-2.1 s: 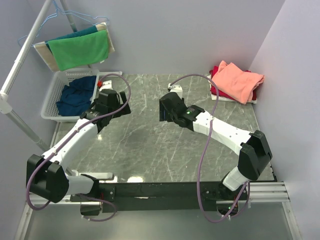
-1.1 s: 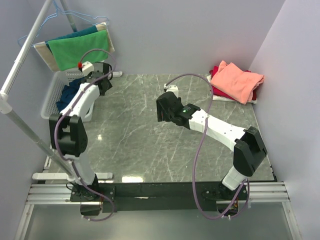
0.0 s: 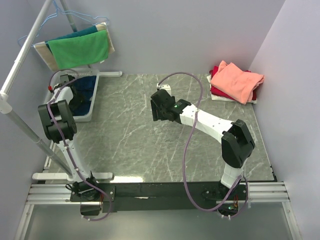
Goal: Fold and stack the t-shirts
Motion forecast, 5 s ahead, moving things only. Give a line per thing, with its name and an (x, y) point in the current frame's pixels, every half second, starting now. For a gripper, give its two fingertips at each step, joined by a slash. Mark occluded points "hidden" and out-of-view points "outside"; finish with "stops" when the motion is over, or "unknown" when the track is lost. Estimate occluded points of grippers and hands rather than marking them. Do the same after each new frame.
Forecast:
dark blue t-shirt: (77, 97) (77, 97) (81, 94) (103, 87) (144, 88) (143, 100) (141, 112) (140, 120) (141, 115) (145, 100) (150, 99)
robot's left gripper: (73, 114)/(81, 104) (77, 107)/(77, 107) (77, 94)/(78, 94) (112, 76)/(113, 76) (152, 76)/(152, 76) (136, 93)/(136, 93) (128, 113)/(129, 113) (128, 113)/(129, 113) (125, 112)/(125, 112) (103, 90)/(104, 90) (90, 90)/(109, 82)
robot's right gripper: (156, 116)/(169, 114) (155, 116)/(167, 114) (154, 117)/(166, 115) (166, 110)/(178, 111) (184, 101)/(196, 105) (184, 103)/(196, 107) (173, 122)/(182, 124) (169, 118)/(178, 120) (175, 116)/(175, 116) (194, 90)/(194, 90) (205, 97)/(205, 97)

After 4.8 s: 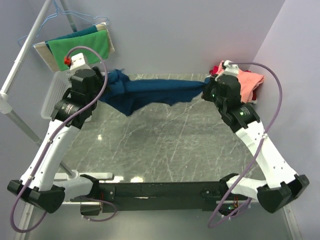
dark blue t-shirt: (147, 92) (156, 115) (159, 123) (159, 122) (159, 122) (159, 122) (164, 120) (142, 107) (140, 106) (166, 94) (163, 104)
robot's left gripper: (92, 86)/(106, 80) (102, 104)/(120, 98) (127, 134)/(141, 132) (132, 146)/(145, 144) (136, 146)/(145, 145) (138, 145)/(141, 145) (132, 127)/(132, 127) (82, 88)/(82, 88) (80, 80)/(80, 80) (74, 63)/(74, 63) (53, 65)/(53, 65)
robot's right gripper: (204, 87)/(204, 87) (204, 114)/(204, 114) (201, 117)/(201, 117) (200, 118)/(200, 118) (201, 118)/(201, 118) (201, 118)/(201, 118) (205, 114)/(205, 114) (214, 95)/(214, 95) (217, 77)/(217, 77) (242, 67)/(242, 67) (259, 78)/(259, 78)

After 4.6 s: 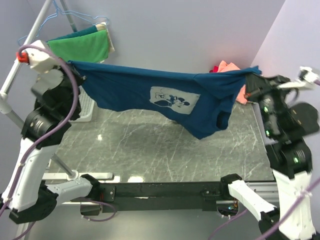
dark blue t-shirt: (167, 94) (162, 108) (156, 123) (153, 131) (153, 131) (153, 131) (153, 131) (153, 130) (157, 118) (166, 107) (163, 128)
robot's left gripper: (69, 63)/(69, 63) (56, 60)/(56, 60) (114, 98)/(114, 98) (106, 98)/(106, 98) (104, 97)/(104, 97) (105, 94)/(105, 94) (106, 94)/(106, 94) (105, 94)/(105, 94) (96, 77)/(96, 77) (66, 67)/(66, 67) (42, 73)/(42, 73)
robot's right gripper: (248, 69)/(248, 69) (254, 74)/(254, 74) (201, 96)/(201, 96) (188, 86)/(194, 89) (194, 82)/(200, 86) (197, 94)/(201, 97) (197, 96)/(200, 98) (202, 100)/(202, 100) (230, 63)/(230, 63) (274, 78)/(274, 78) outside

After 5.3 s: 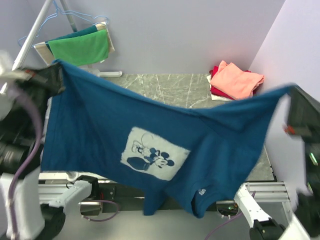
dark blue t-shirt: (155, 140) (170, 102) (180, 104) (183, 132) (173, 138) (159, 132) (159, 127) (158, 129) (157, 132) (159, 129) (168, 123)
robot's left gripper: (60, 61)/(60, 61) (90, 56)/(90, 56) (70, 65)/(70, 65) (80, 79)/(80, 79) (111, 102)/(111, 102) (117, 95)/(117, 95) (112, 82)/(112, 82) (108, 87)/(108, 87) (106, 93)/(106, 93) (108, 85)/(108, 85) (91, 59)/(91, 59)
robot's right gripper: (291, 78)/(291, 78) (250, 52)/(250, 52) (295, 72)/(295, 72) outside (212, 71)/(212, 71) (199, 66)/(199, 66) (202, 71)/(202, 71) (210, 80)/(210, 80) (208, 103)/(208, 103) (214, 91)/(214, 91) (251, 66)/(251, 66)

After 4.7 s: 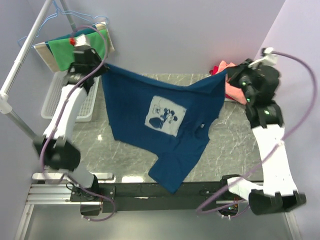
dark blue t-shirt: (162, 120) (173, 126) (178, 132) (159, 134) (159, 117) (158, 116) (155, 117) (154, 119) stops
robot's left gripper: (105, 65)/(105, 65) (86, 70)/(86, 70) (70, 67)/(70, 67) (116, 97)/(116, 97) (121, 86)/(121, 86) (116, 83)/(116, 83) (108, 84)/(108, 84) (110, 89)/(110, 89) (108, 93)/(108, 93) (106, 94)/(106, 94) (105, 96)/(105, 96)
robot's right gripper: (229, 67)/(229, 67) (276, 77)/(276, 77) (312, 87)/(312, 87) (212, 85)/(212, 85) (204, 67)/(204, 67) (209, 83)/(209, 83) (211, 92)/(211, 92) (208, 102)/(208, 102) (207, 107)/(207, 107) (207, 108)/(207, 108) (208, 111)/(208, 111)

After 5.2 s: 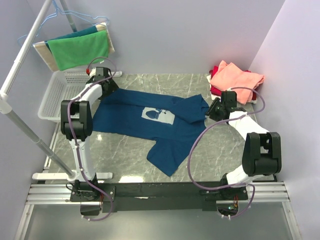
dark blue t-shirt: (154, 121) (154, 121) (154, 121) (155, 122) (159, 129) (162, 133) (162, 134) (163, 135) (163, 141) stops
robot's left gripper: (103, 98)/(114, 90) (106, 100)/(119, 92) (109, 105)/(123, 98) (111, 107)/(125, 101) (112, 105)/(126, 99) (112, 125)/(127, 119) (112, 134)/(127, 127) (111, 137)/(125, 129) (106, 145)/(120, 137) (115, 120)/(129, 112) (123, 120)/(138, 114)
robot's right gripper: (205, 113)/(210, 117) (194, 114)/(199, 116) (178, 128)/(182, 129) (177, 137)/(181, 137) (186, 147)/(189, 148) (184, 143)/(188, 144) (172, 164)/(176, 163) (180, 174)/(184, 173) (187, 175)/(190, 174) (184, 136)/(190, 137) (187, 132)/(192, 133)

